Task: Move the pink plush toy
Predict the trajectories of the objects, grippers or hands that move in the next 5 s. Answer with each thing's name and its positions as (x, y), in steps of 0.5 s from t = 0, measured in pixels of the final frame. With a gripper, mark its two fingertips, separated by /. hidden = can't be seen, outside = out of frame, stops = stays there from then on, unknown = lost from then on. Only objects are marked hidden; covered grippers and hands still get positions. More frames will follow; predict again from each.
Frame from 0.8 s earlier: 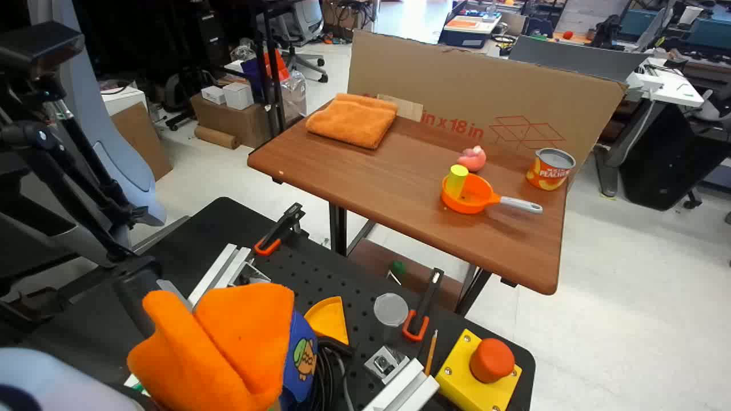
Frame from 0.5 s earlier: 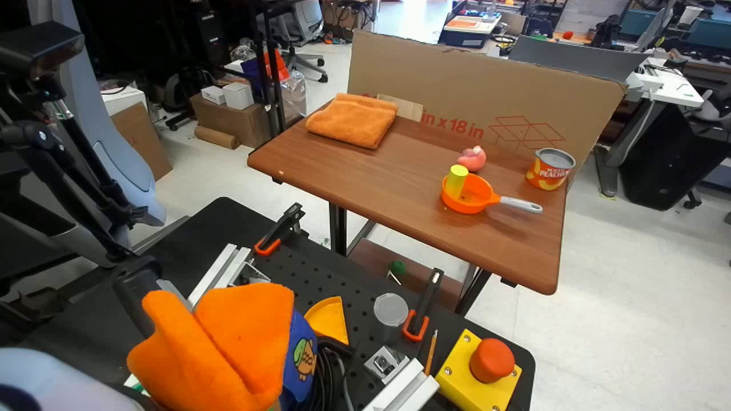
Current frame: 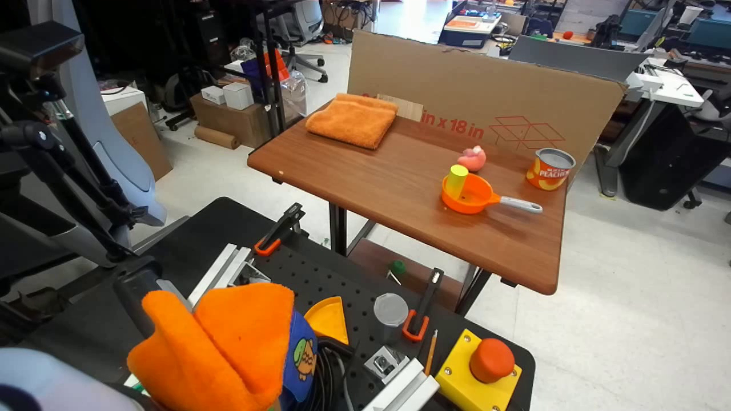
pink plush toy: (473, 159) (473, 159) (473, 159) (473, 159) (473, 159) (473, 159) (473, 159) (475, 160) (479, 161) (481, 133) (510, 129)
gripper: outside outside outside (509, 55)/(469, 28) (512, 96)/(476, 74) (509, 134)/(474, 117) (502, 154)/(466, 141) (501, 173)/(465, 162) (493, 170)/(473, 165) (492, 141)/(481, 139) (499, 103)/(486, 101)

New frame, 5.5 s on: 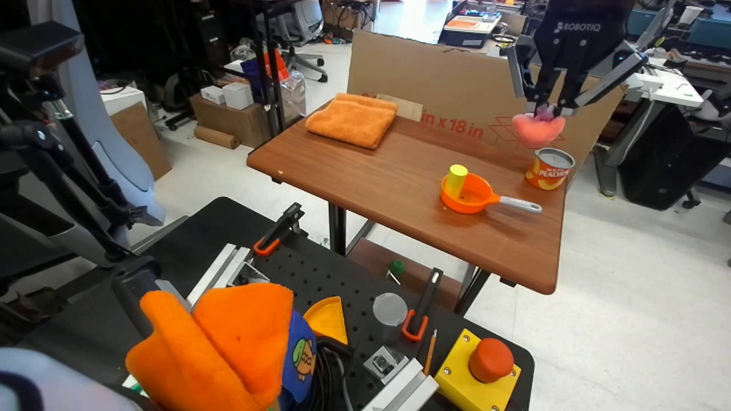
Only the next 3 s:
pink plush toy: (539, 127) (566, 167) (557, 184) (554, 226) (548, 245) (547, 251) (546, 256)
gripper: (554, 138)/(534, 133) (580, 181)/(560, 172) (571, 199)/(557, 190) (564, 241)/(553, 233) (557, 261)/(548, 254) (562, 266)/(542, 255) (600, 227)/(547, 208)

